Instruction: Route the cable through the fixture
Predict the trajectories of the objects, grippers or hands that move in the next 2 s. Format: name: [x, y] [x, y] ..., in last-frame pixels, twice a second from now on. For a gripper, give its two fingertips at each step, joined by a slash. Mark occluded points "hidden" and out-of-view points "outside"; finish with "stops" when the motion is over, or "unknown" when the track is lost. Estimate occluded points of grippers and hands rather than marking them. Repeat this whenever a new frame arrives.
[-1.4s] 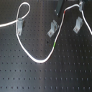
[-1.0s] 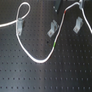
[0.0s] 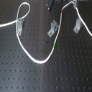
robot gripper: [75, 8]/[77, 8] [75, 13]/[76, 12] [74, 14]/[76, 13] [71, 15]/[73, 14] [71, 17]/[72, 16]

